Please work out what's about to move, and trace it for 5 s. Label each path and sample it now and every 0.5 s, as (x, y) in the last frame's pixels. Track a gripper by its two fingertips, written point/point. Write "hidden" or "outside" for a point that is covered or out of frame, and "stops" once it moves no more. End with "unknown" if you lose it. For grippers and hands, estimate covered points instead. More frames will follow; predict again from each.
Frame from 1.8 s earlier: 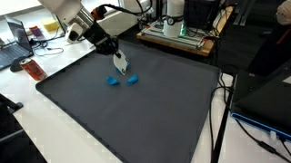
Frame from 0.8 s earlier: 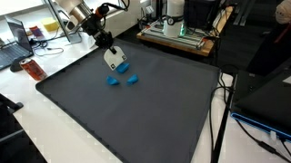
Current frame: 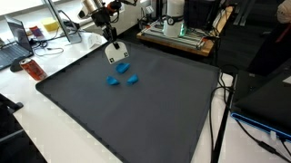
white dough scraper: (117, 53) (122, 49) (127, 46) (126, 46) (122, 46) (124, 42) (121, 40) (117, 42) (114, 47) (114, 51) (120, 53)
gripper: (118, 48)/(118, 48) (123, 44)/(124, 44) (127, 42)/(128, 42) (128, 42)/(128, 41) (122, 42)/(123, 42) (125, 38)/(125, 38) (124, 35)/(124, 35) (119, 37)/(119, 37) (116, 43)/(116, 43) (116, 48)/(116, 49) (123, 50)/(123, 50)

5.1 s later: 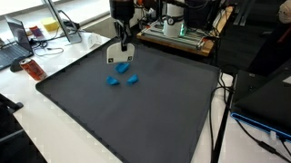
white dough scraper: (121, 53) (126, 57) (130, 62) (132, 67) (133, 70) (133, 74) (133, 75) (133, 76) (133, 75) (133, 72) (133, 66)
gripper: (123, 50)/(124, 50) (128, 52)/(128, 53) (132, 59)/(133, 60) (135, 64)/(135, 64) (135, 68)/(136, 69) (135, 71)/(135, 71) (134, 72)/(135, 72) (135, 71)/(135, 72) (134, 70)/(134, 71) (135, 67)/(135, 68) (135, 62)/(136, 62)

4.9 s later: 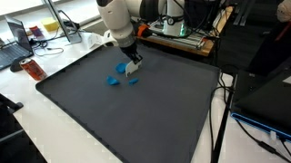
white dough scraper: (133, 67) (131, 62) (128, 51) (126, 42) (126, 45) (126, 52) (126, 58) hidden hidden hidden hidden
gripper: (135, 63)/(135, 63) (134, 58)/(135, 58) (129, 47)/(130, 47) (130, 37)/(130, 37) (129, 42)/(130, 42) (131, 50)/(131, 51) (132, 58)/(132, 59) (131, 61)/(131, 61) (130, 63)/(130, 64) (128, 67)/(128, 68) (120, 70)/(120, 71)

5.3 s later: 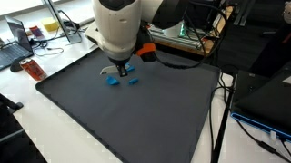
white dough scraper: (114, 69) (114, 60) (111, 54) (111, 52) (116, 50) (121, 48) (125, 47) (128, 48) (129, 50) (130, 52) (131, 52)
gripper: (119, 68)/(119, 68) (119, 58)/(120, 59) (116, 52)/(116, 53) (115, 50)/(115, 50) (118, 48)/(119, 48) (125, 46)/(125, 46) (129, 43)/(130, 43) (131, 46)/(132, 46) (131, 51)/(132, 51) (130, 48)/(131, 48) (132, 46)/(133, 46)

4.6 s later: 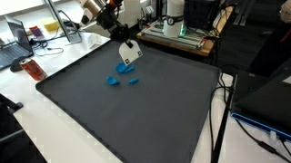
white dough scraper: (130, 52) (131, 53) (133, 53) (133, 53) (131, 53) (126, 53) (121, 53) (124, 43) (127, 34) hidden hidden
gripper: (131, 47)/(131, 47) (133, 46)/(133, 46) (135, 48)/(135, 48) (132, 48)/(132, 47) (131, 48)/(131, 47) (126, 51)/(126, 51) (122, 49)/(123, 48) (121, 38)/(121, 39) (131, 26)/(131, 26) (139, 19)/(140, 19) (141, 16)/(142, 16)

